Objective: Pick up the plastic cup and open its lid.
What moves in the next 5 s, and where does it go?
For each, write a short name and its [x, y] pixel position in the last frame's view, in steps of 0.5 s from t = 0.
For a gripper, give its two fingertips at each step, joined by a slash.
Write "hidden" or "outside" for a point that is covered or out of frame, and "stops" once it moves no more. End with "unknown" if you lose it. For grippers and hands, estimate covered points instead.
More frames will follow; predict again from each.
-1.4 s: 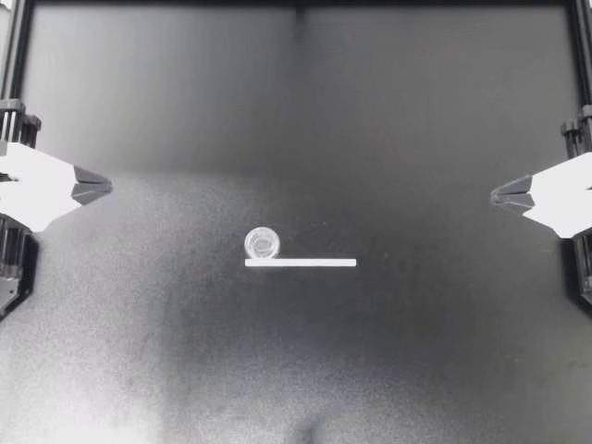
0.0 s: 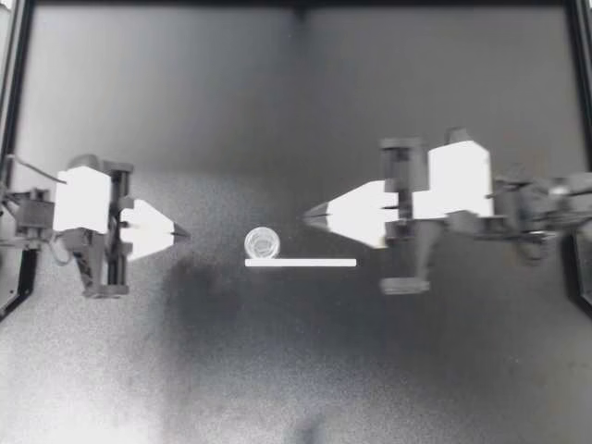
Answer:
clear plastic cup with lid: [262, 244] [262, 244] [262, 244] [262, 244] [262, 244] [264, 249] [265, 251] [273, 243] [283, 230] [288, 218] [293, 206]
robot's left gripper: [179, 231]/[178, 240] [214, 220]/[212, 267] [240, 226]/[238, 272] [250, 228]/[249, 273] [256, 229]/[255, 273] [261, 231]/[260, 271] [265, 236]/[264, 270] [267, 240]/[267, 260] [286, 220]/[286, 243] [290, 205]/[290, 228] [288, 203]/[288, 227]
robot's right gripper: [316, 219]/[316, 219] [282, 234]/[282, 234] [272, 243]/[272, 243] [275, 249]/[275, 249] [279, 248]/[279, 248] [283, 251]/[283, 251] [281, 250]/[281, 250] [300, 237]/[300, 237] [340, 226]/[339, 212] [349, 234]/[345, 199] [328, 228]/[327, 198]

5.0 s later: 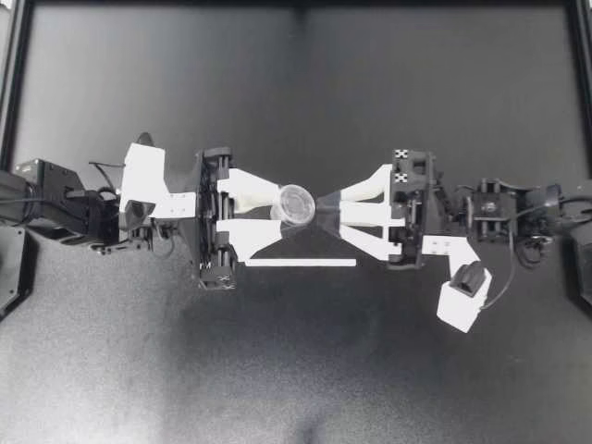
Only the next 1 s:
robot's right gripper: [328, 228]/[327, 198] [319, 216]/[321, 185] [354, 196]/[364, 157]

